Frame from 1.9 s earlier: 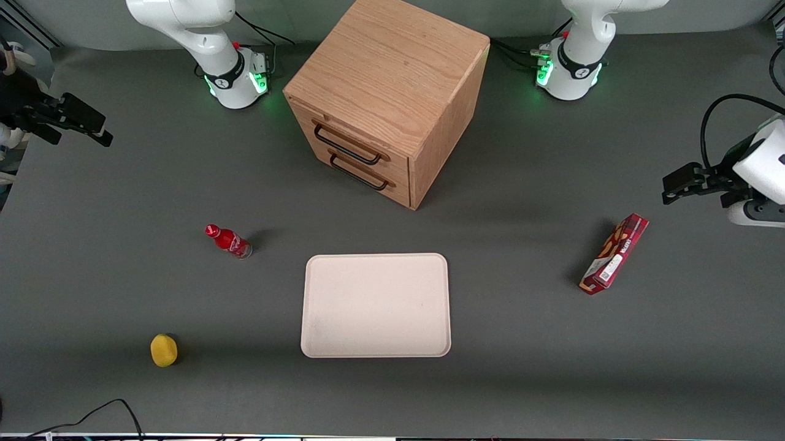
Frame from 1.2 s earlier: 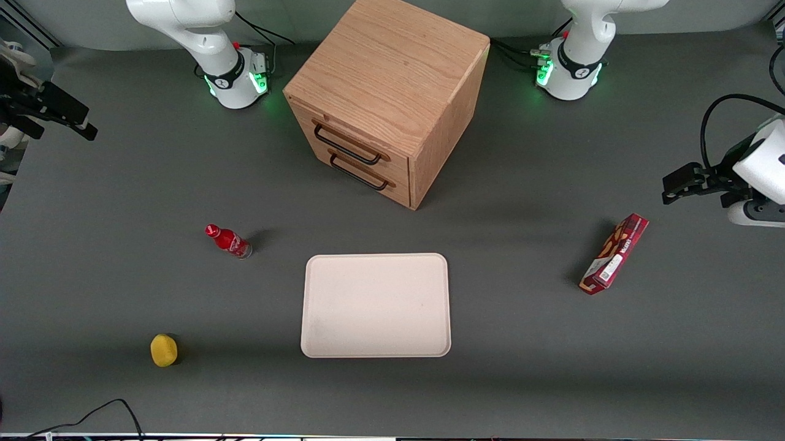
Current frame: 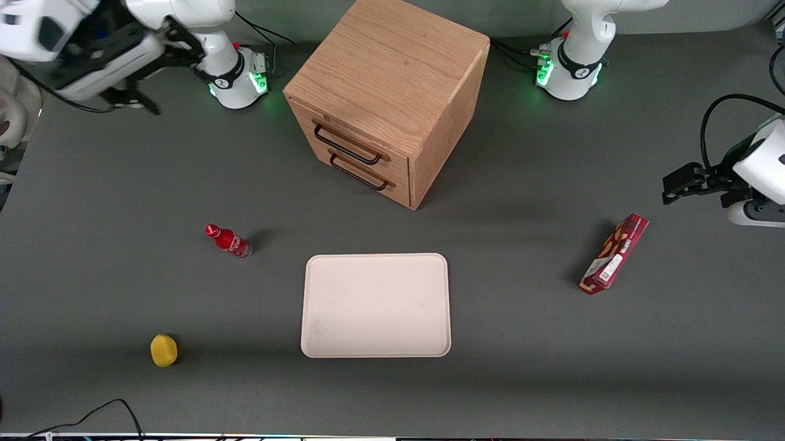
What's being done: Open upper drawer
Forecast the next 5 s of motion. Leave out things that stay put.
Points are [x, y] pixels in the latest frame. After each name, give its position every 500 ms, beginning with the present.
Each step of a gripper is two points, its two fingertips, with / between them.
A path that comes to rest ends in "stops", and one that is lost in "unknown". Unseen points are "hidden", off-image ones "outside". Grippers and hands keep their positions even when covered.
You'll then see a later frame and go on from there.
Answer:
gripper: [156, 111]/[203, 84] [234, 134]/[266, 94] [289, 164]/[315, 127] [316, 171]/[341, 138] [317, 181]/[342, 151] [319, 181]/[344, 151] [327, 174]/[350, 144] [327, 176]/[351, 147] [328, 177]/[351, 149] [326, 179]/[349, 150] [323, 185]/[346, 156]

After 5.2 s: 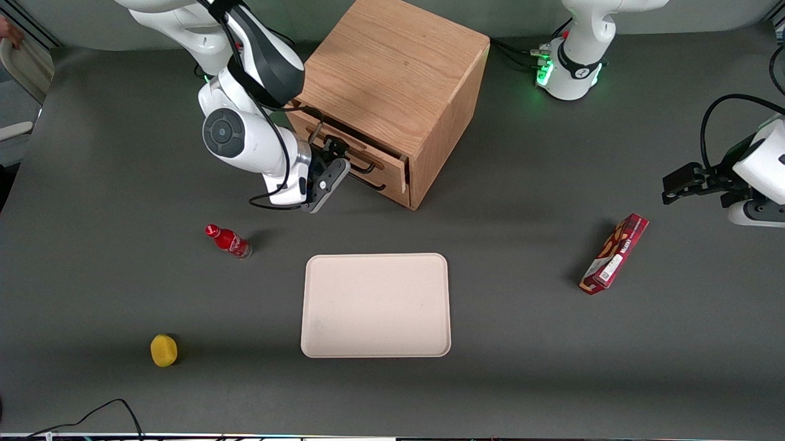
upper wooden drawer with black handle: [372, 110] [364, 121] [357, 131] [350, 142] [342, 153] [335, 164] [328, 174] [324, 180] stops
gripper: [323, 189]/[346, 160] [315, 204]/[339, 176] [309, 216]/[333, 187] [296, 228]/[320, 199] [284, 240]/[307, 211] [271, 249]/[295, 219] [265, 260]/[289, 230] [256, 269]/[280, 239] [249, 267]/[275, 235] [219, 231]/[249, 193] [201, 175]/[247, 145]

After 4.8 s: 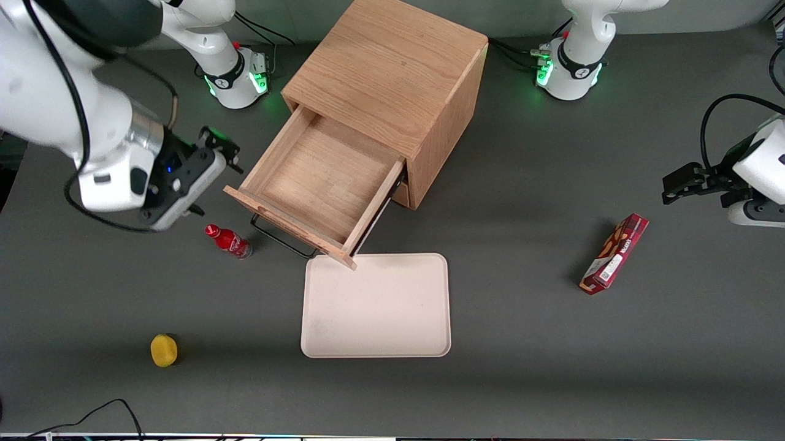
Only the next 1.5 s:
gripper: [203, 210]/[239, 172] [178, 148]/[230, 133] [89, 162]/[143, 166] [85, 157]/[132, 166]

